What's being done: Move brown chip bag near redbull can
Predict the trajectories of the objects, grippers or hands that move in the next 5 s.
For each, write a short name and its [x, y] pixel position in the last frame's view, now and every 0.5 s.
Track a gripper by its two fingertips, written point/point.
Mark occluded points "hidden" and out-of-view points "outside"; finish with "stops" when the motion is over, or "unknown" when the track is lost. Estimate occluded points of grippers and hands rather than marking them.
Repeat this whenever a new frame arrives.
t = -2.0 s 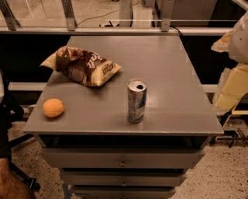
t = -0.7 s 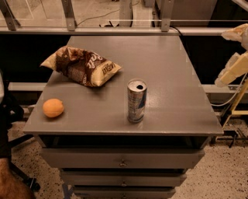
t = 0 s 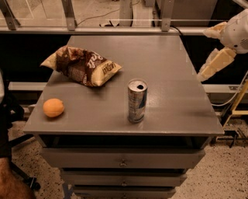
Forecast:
robot gripper: [199, 79]/[204, 32] [174, 71]/[180, 27] [152, 70]/[159, 28] [139, 71]/[148, 30] [135, 68]/[143, 28] [126, 63]/[136, 23] [111, 62]/[122, 21] [96, 62]/[108, 24] [90, 64]/[104, 29] [88, 67]/[105, 35] [88, 69]/[106, 39]

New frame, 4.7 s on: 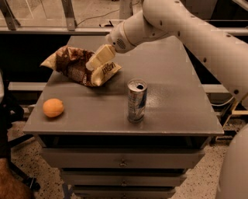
brown chip bag: [82, 66] [82, 66] [82, 66] [81, 65] [85, 64] [91, 63] [97, 65] [105, 70] [116, 73] [126, 73] [133, 73]
robot gripper: [88, 68]/[105, 37] [88, 70]/[106, 40] [87, 72]/[105, 42] [89, 66]/[98, 51] [94, 61]/[99, 52] [100, 56]/[104, 50] [107, 56]/[110, 51] [116, 59]/[119, 54] [128, 64]/[131, 58] [139, 69]/[143, 62] [146, 68]/[150, 61]

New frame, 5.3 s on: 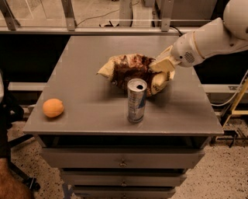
brown chip bag: [137, 74] [140, 75] [139, 75] [140, 76] [144, 78] [148, 80] [149, 80] [149, 82] [152, 87] stops
robot gripper: [150, 67]/[154, 60] [152, 65]/[156, 59] [152, 65]/[156, 59] [152, 66]/[156, 59] [156, 67]/[159, 61] [159, 69]/[163, 63] [160, 70]/[164, 63] [158, 73]/[164, 62] [154, 80]/[164, 58] [159, 82]/[174, 49] [164, 84]/[185, 40]

